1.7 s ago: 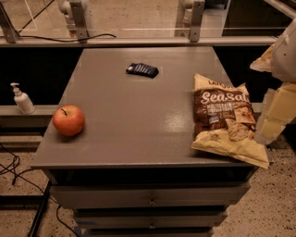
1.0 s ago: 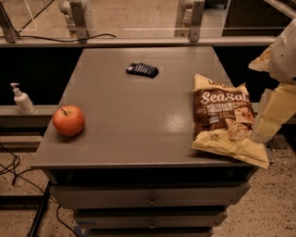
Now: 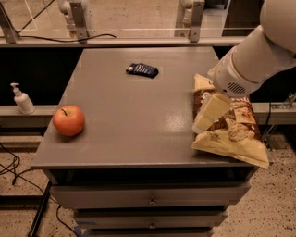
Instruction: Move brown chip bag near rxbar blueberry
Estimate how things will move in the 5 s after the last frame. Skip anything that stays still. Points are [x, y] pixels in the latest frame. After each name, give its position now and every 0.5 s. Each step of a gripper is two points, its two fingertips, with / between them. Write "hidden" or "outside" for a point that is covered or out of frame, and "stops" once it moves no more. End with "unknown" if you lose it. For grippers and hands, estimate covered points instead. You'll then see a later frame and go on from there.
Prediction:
brown chip bag: [225, 118] [228, 118] [230, 117] [232, 116] [235, 113] [234, 108] [225, 99] [213, 87] [198, 77] [186, 69] [173, 65]
robot gripper: [197, 131]/[208, 74] [200, 133]/[211, 81] [204, 135]/[214, 88] [207, 132]/[217, 94] [211, 119]/[217, 99] [212, 105]/[216, 97] [208, 92]/[211, 85] [199, 79]/[202, 72] [187, 67]/[189, 61] [175, 58]/[177, 53] [164, 53]/[166, 48]

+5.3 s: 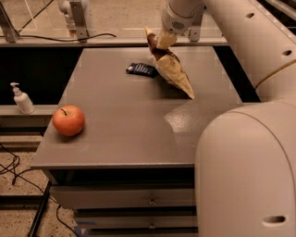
brown chip bag: [168, 63] [165, 62] [166, 64] [165, 68] [165, 71] [165, 71] [165, 71] [165, 71] [167, 70] [170, 68] [172, 66]
robot gripper: [160, 51]/[161, 46] [156, 50]/[158, 45] [156, 52]/[158, 47] [156, 56]/[157, 47] [157, 65]/[156, 44] [155, 72]/[155, 42] [148, 73]/[154, 42] [142, 79]/[151, 47] [144, 86]/[153, 55] [154, 86]/[159, 59] [160, 82]/[163, 61]

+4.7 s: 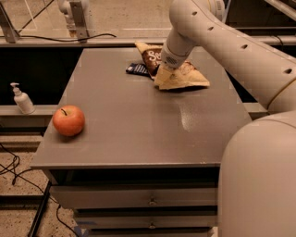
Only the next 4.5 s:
robot gripper: [157, 87]/[161, 60] [161, 80]/[164, 61] [165, 74]/[167, 61] [167, 70]/[169, 61] [166, 72]/[169, 60] [167, 75]/[170, 58] [170, 81]/[175, 54] [175, 77]/[180, 49] [178, 68]/[188, 41] [181, 63]/[192, 36]

